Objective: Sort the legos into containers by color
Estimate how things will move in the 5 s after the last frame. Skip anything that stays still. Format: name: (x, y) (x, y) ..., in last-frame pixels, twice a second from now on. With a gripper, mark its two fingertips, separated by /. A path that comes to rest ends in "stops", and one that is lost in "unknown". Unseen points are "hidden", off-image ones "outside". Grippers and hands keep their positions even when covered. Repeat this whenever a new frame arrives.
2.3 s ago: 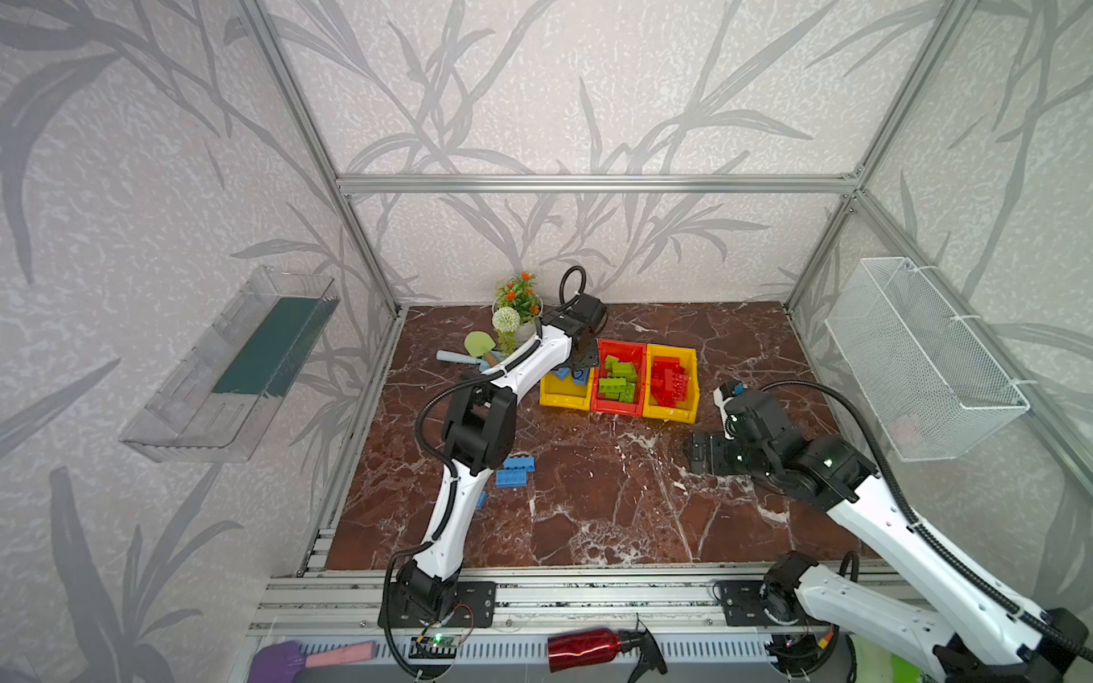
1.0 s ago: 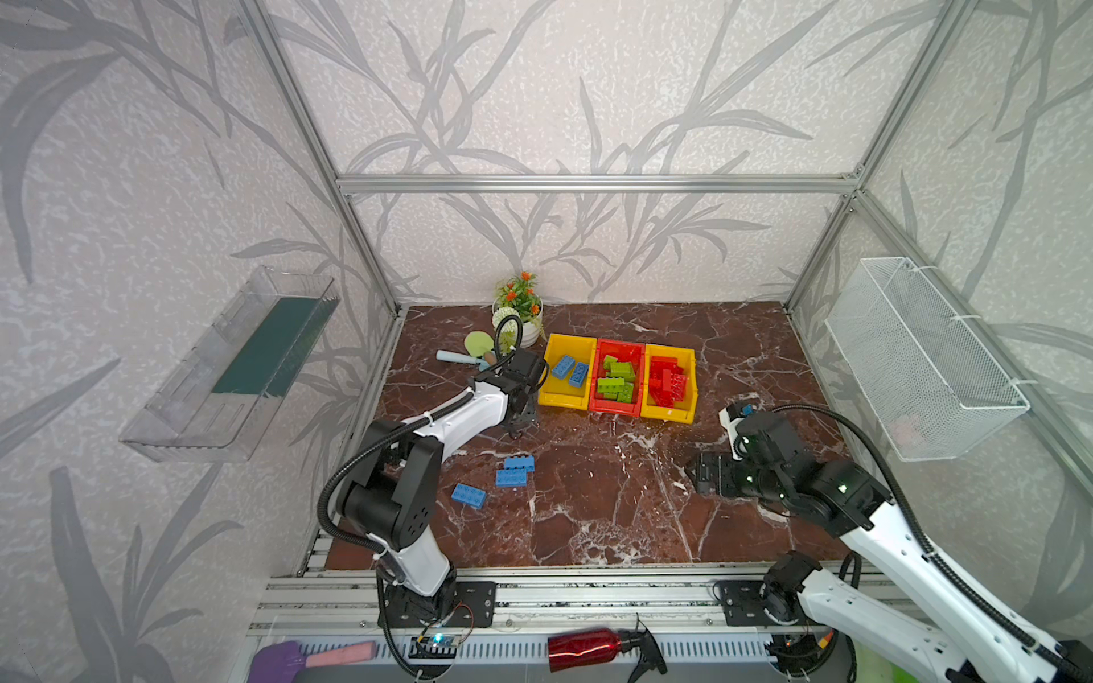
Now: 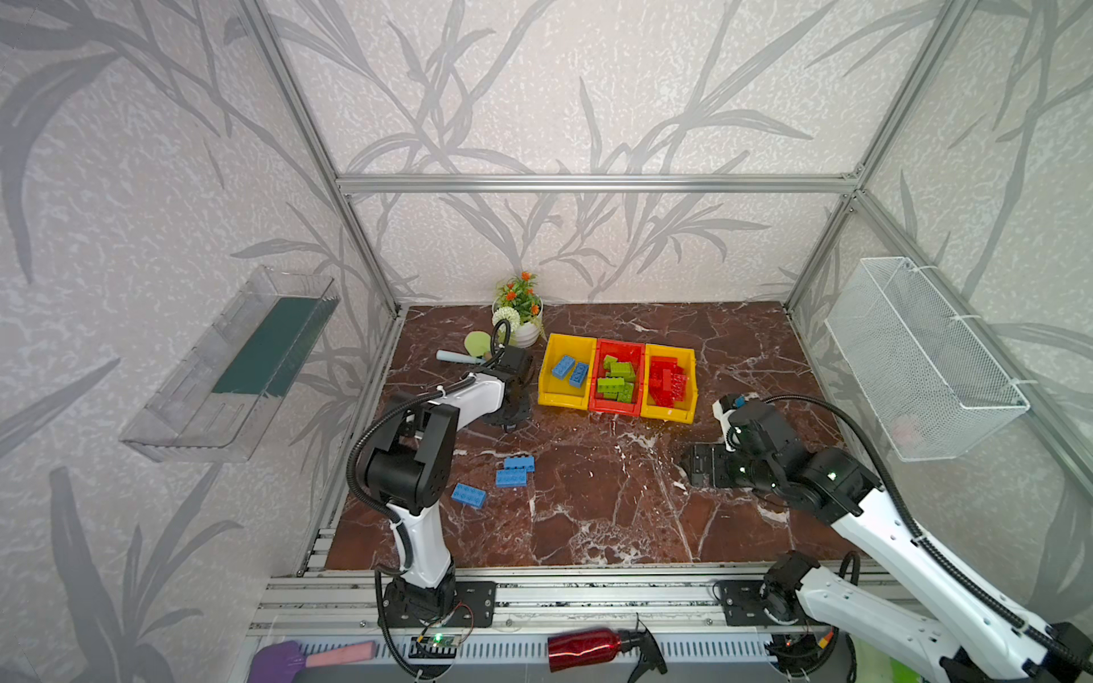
blue lego brick: (509, 423) (531, 393) (558, 375) (569, 375) stops
blue lego brick: (519, 463) (519, 463) (519, 463) (519, 463) (519, 463) hidden hidden hidden (569, 381) (568, 371) (567, 360)
left gripper: (506, 429)/(516, 420) (526, 398)/(538, 391) (553, 377)/(565, 374) (564, 375)/(578, 374) (550, 400)/(568, 398) (523, 456)/(543, 449) (518, 476)/(531, 463) (526, 461)/(536, 449) (550, 413)/(561, 404) (567, 371)/(581, 365) (554, 389)/(572, 383)

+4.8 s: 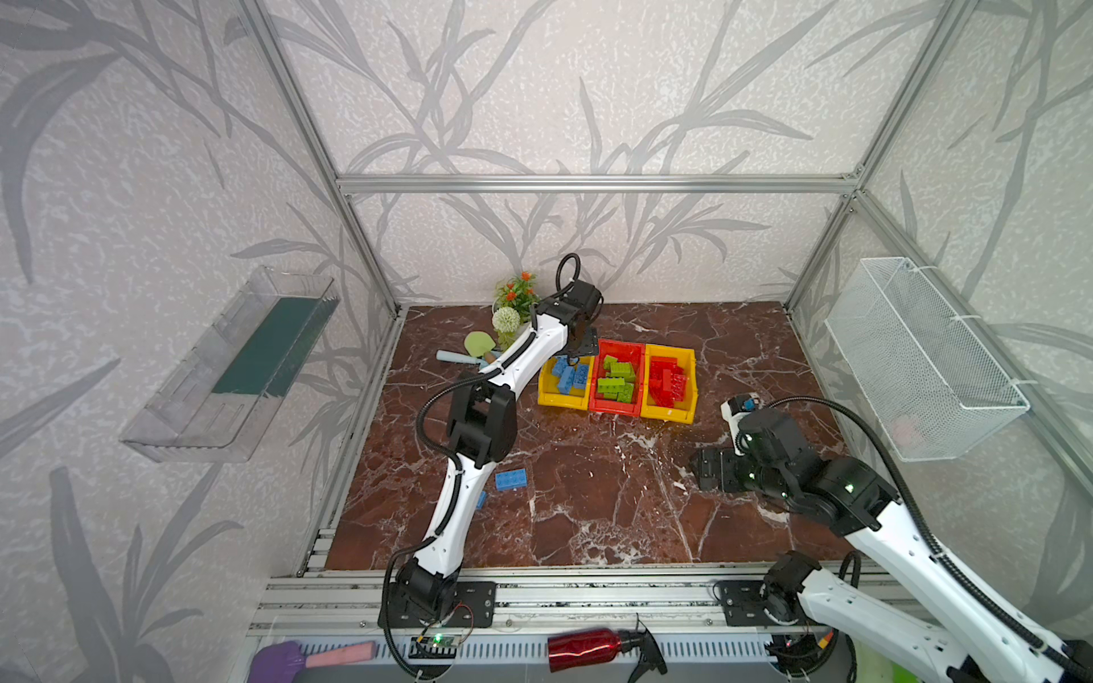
blue lego brick: (511, 480) hidden hidden hidden hidden hidden hidden (572, 367) stops
left gripper: (569, 360)/(586, 355) (537, 421)/(556, 415) (505, 482)/(527, 474) (506, 495)/(525, 484) (509, 491)/(521, 477) (514, 487)/(522, 473) (551, 415)/(561, 404) (566, 368)/(579, 363) (525, 432)/(543, 419) (479, 504)/(503, 482) (466, 515)/(488, 495)

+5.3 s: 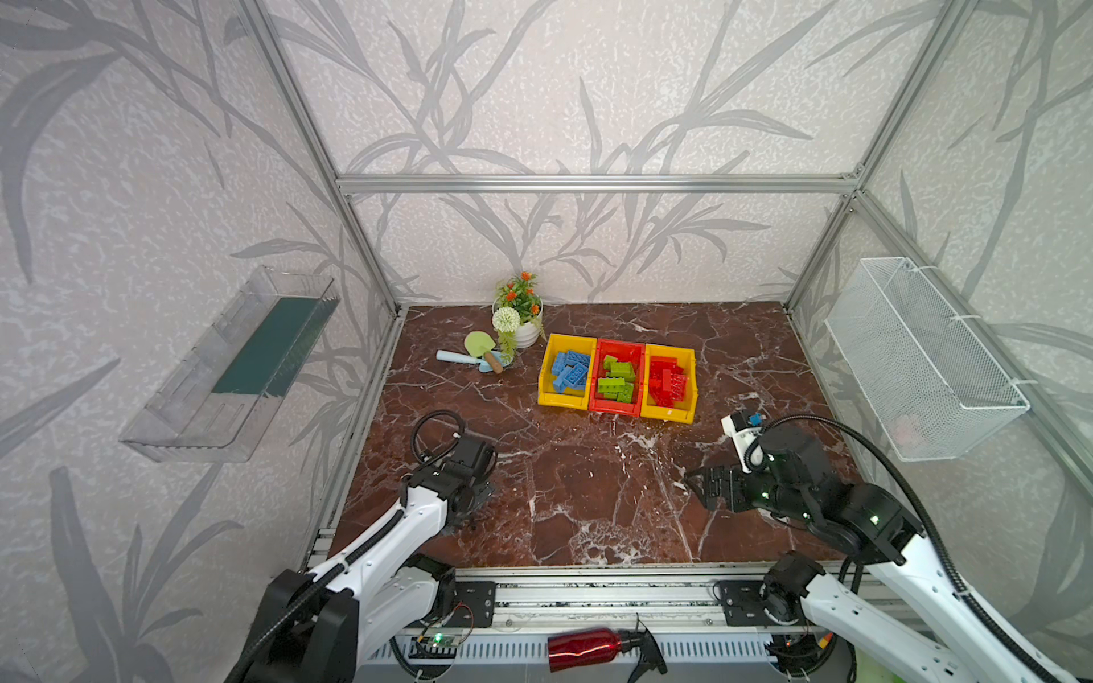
blue lego brick: hidden (473, 499) (518, 433) (554, 382) (571, 359) stops
left gripper: (459, 519)/(482, 500) (466, 506)/(480, 494) (512, 438)/(524, 428) (550, 384)/(564, 377) (557, 370)/(575, 365) (511, 406)/(528, 397) (459, 438)/(484, 420) (449, 426)/(472, 423) (454, 418)/(471, 415) (463, 415)/(477, 411) (464, 414)/(478, 410)
right gripper: (685, 476)/(692, 493) (683, 476)/(690, 493) (689, 476)/(695, 493) (694, 472)/(700, 489) (697, 463)/(701, 480) (694, 458)/(698, 474) (697, 458)/(702, 473) (700, 439)/(704, 452) (703, 419)/(706, 431) stops

